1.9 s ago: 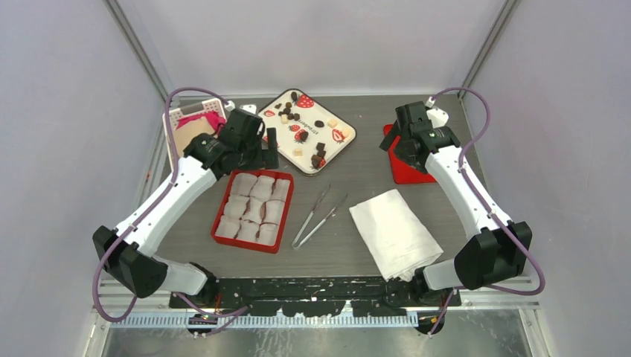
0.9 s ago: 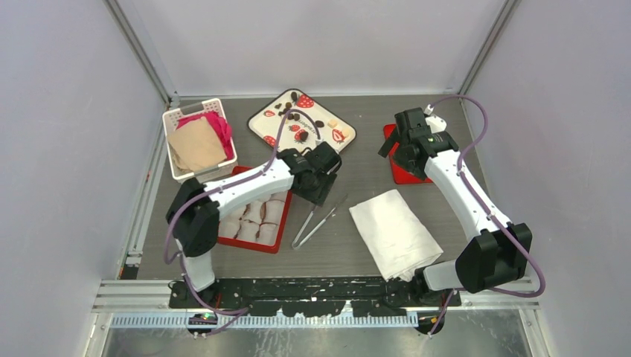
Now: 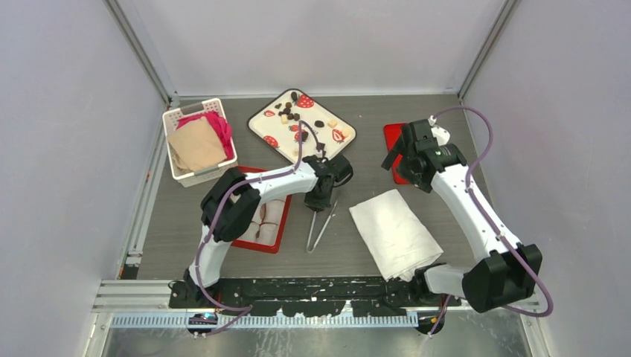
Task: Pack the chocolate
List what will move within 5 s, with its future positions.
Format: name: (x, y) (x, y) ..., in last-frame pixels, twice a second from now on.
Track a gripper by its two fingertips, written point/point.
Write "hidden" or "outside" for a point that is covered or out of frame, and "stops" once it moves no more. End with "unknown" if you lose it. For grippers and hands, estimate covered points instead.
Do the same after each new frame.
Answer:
robot's left gripper: (315, 209)/(316, 209) (311, 210)/(312, 210) (306, 220)/(330, 214) (275, 193)/(303, 189) (234, 193)/(263, 188) (239, 193)/(268, 190) stops
robot's right gripper: (391, 168)/(418, 184) (395, 175)/(423, 191) (404, 193)/(433, 210) (368, 206)/(400, 212) (330, 221)/(358, 218) (327, 228)/(348, 226) (326, 226)/(342, 224) (323, 229)/(337, 222) (324, 231)/(348, 218) (318, 223)/(342, 216) (323, 223)/(339, 219)

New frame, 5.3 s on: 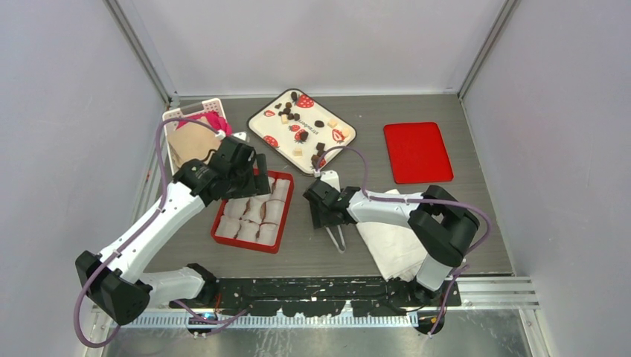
metal tongs: (329, 219) (329, 217) (329, 189) (330, 162) (329, 158) (329, 162) stops
robot's left gripper: (242, 192)/(268, 188) (239, 191)/(265, 187) (236, 191)/(261, 186) (240, 178)/(265, 173) stops
robot's right gripper: (321, 221)/(339, 217) (327, 219)/(333, 218) (321, 178)/(327, 177) (331, 165)/(338, 165) (324, 165)/(336, 164) (324, 169)/(336, 168) stops

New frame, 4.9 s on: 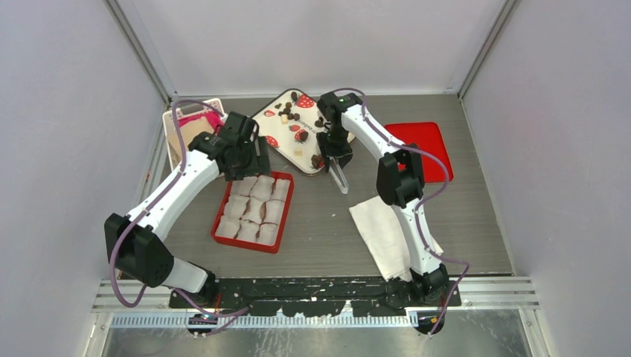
metal tongs: (332, 165) (334, 164) (334, 165) (335, 166) (335, 165) (302, 185) (272, 200) (265, 199) (263, 202) stops
robot's left gripper: (244, 177)/(268, 173) (244, 176)/(268, 171) (245, 176)/(269, 172) (245, 176)/(269, 172) (235, 172)/(259, 166) (210, 161)/(234, 152) (198, 165)/(222, 152) (198, 168)/(222, 155) stops
robot's right gripper: (327, 171)/(339, 169) (331, 170)/(341, 168) (330, 173)/(341, 171) (332, 173)/(342, 171) (333, 171)/(343, 170) (300, 185)/(310, 181) (262, 203)/(271, 198) (259, 202)/(268, 197) (258, 208)/(267, 203) stops

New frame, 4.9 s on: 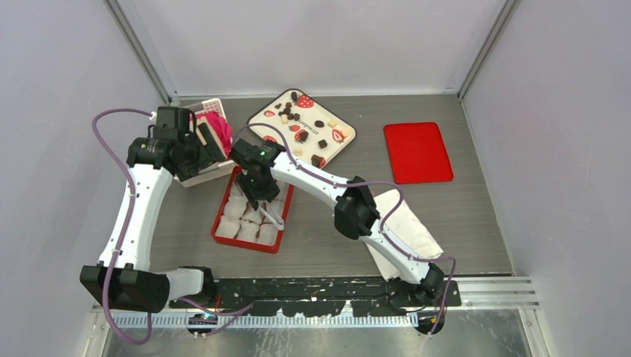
metal tongs: (262, 204) (262, 197) (314, 173) (328, 168) (328, 172) (326, 172) (326, 170) (322, 169) (298, 180) (262, 203) (260, 211)
robot's left gripper: (198, 172)/(221, 159) (199, 172)/(222, 159) (198, 170)/(221, 156) (198, 169)/(221, 156) (199, 170)/(221, 156) (199, 170)/(221, 156) (199, 170)/(221, 156) (199, 169)/(221, 156) (196, 169)/(218, 155) (189, 166)/(211, 152) (187, 166)/(210, 151)
robot's right gripper: (256, 209)/(267, 203) (255, 200)/(266, 194) (304, 172)/(311, 170) (328, 172)/(336, 170) (324, 179)/(335, 177) (323, 181)/(332, 178) (322, 180)/(330, 178) (322, 174)/(331, 172) (291, 183)/(300, 180) (253, 207)/(261, 202) (255, 215)/(262, 211)

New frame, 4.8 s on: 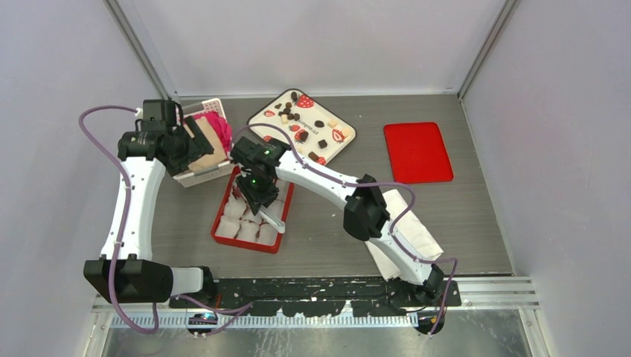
metal tongs: (260, 209) (259, 215) (258, 216) (258, 216) (288, 199) (323, 177) (329, 170) (327, 171) (326, 171) (324, 165) (303, 181)
robot's right gripper: (255, 213)/(263, 209) (259, 226)/(266, 221) (254, 224)/(262, 218) (254, 223)/(262, 217) (281, 200)/(289, 195) (331, 170)/(340, 168) (326, 174)/(337, 170) (324, 179)/(335, 175) (322, 178)/(331, 175) (319, 170)/(328, 167) (295, 184)/(304, 180)

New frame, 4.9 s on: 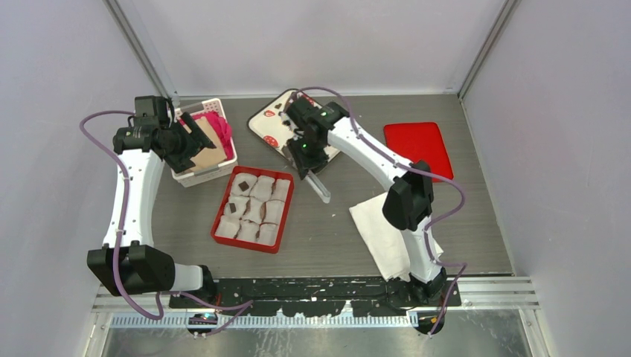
metal tongs: (309, 175) (264, 226) (261, 232) (260, 235) (259, 237) (259, 237) (263, 223) (282, 201) (312, 174) (331, 157) (330, 159)
robot's right gripper: (302, 178)/(311, 174) (258, 228)/(266, 222) (258, 238)/(265, 231) (256, 243)/(263, 236) (256, 243)/(262, 236) (255, 244)/(263, 236) (253, 233)/(259, 226) (302, 182)/(310, 179) (322, 159)/(329, 157) (327, 163)/(338, 161) (326, 168)/(338, 165)

